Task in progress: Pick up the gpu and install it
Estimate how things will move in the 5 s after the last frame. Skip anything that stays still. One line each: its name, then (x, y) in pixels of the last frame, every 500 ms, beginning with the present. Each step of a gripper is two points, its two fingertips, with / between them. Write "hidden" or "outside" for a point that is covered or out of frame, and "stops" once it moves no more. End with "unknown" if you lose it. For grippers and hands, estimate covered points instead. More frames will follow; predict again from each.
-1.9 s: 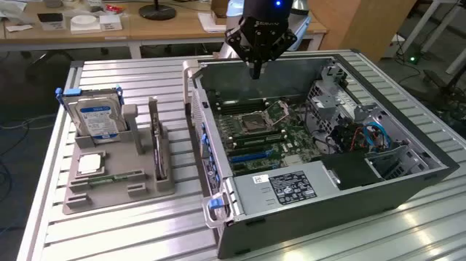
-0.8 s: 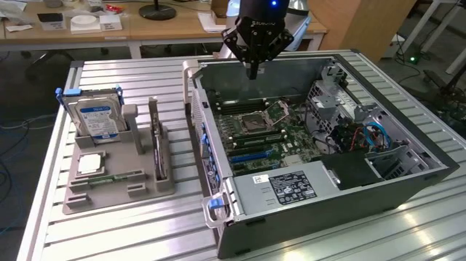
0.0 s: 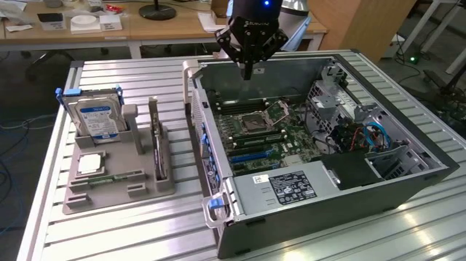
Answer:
gripper: (244, 78)/(244, 78) (241, 78)/(241, 78) (238, 78)/(238, 78) (236, 79)/(235, 79) (233, 79)/(233, 79) (231, 79)/(231, 79) (229, 79)/(228, 79) (227, 79)/(226, 79) (224, 80)/(224, 80) (222, 80)/(222, 80) (219, 80)/(219, 80)

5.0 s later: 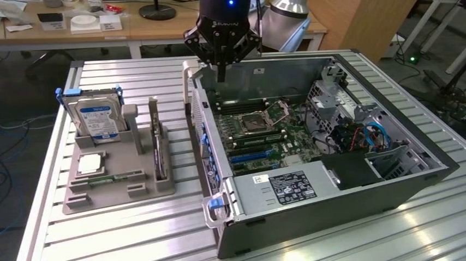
gripper: (219, 80)/(219, 80) (217, 80)/(217, 80) (215, 80)/(215, 81) (213, 81)/(213, 81) (211, 81)/(210, 81) (209, 81)/(208, 81) (206, 81)/(206, 81) (204, 82)/(203, 82) (201, 82)/(201, 82) (198, 82)/(198, 82) (196, 83)/(195, 83)

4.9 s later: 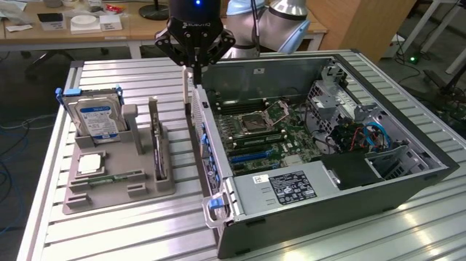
gripper: (196, 83)/(196, 83) (194, 83)/(193, 83) (191, 83)/(190, 83) (188, 83)/(188, 83) (185, 84)/(185, 84) (183, 84)/(182, 84) (180, 84)/(180, 84) (177, 84)/(177, 85) (174, 85)/(174, 85) (171, 85)/(171, 85) (169, 86)/(168, 86)

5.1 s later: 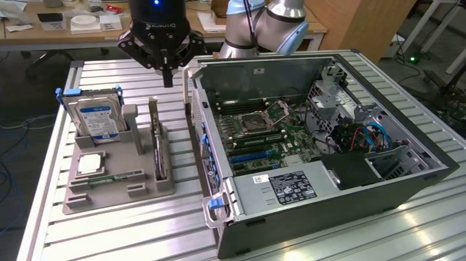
gripper: (168, 86)/(168, 86) (165, 86)/(165, 86) (163, 86)/(162, 86) (160, 86)/(160, 87) (157, 87)/(157, 87) (154, 87)/(154, 87) (152, 87)/(151, 87) (149, 88)/(148, 88) (146, 88)/(145, 88) (143, 89)/(143, 89) (142, 89)/(142, 89)

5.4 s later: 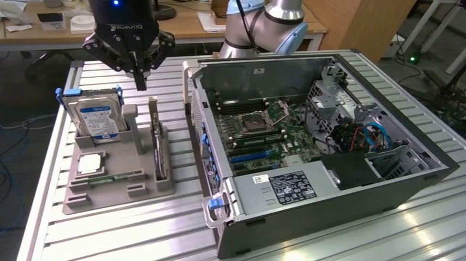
gripper: (142, 89)/(142, 89) (142, 89)/(142, 89) (143, 89)/(141, 89) (148, 88)/(135, 89) (153, 88)/(130, 89) (154, 89)/(128, 91) (154, 91)/(127, 93) (154, 93)/(127, 95) (154, 94)/(127, 96) (154, 95)/(128, 98) (155, 97)/(128, 99)

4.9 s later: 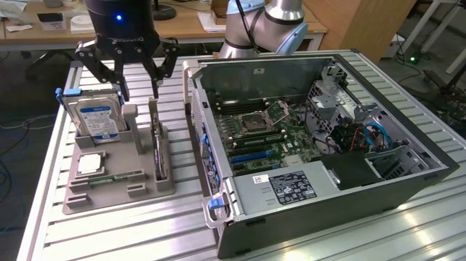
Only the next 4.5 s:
gripper: (154, 97)/(128, 99) (155, 98)/(128, 100) (155, 99)/(129, 102) (155, 100)/(129, 103) (155, 102)/(129, 104) (155, 103)/(130, 105) (156, 105)/(130, 107) (156, 106)/(131, 108) stops

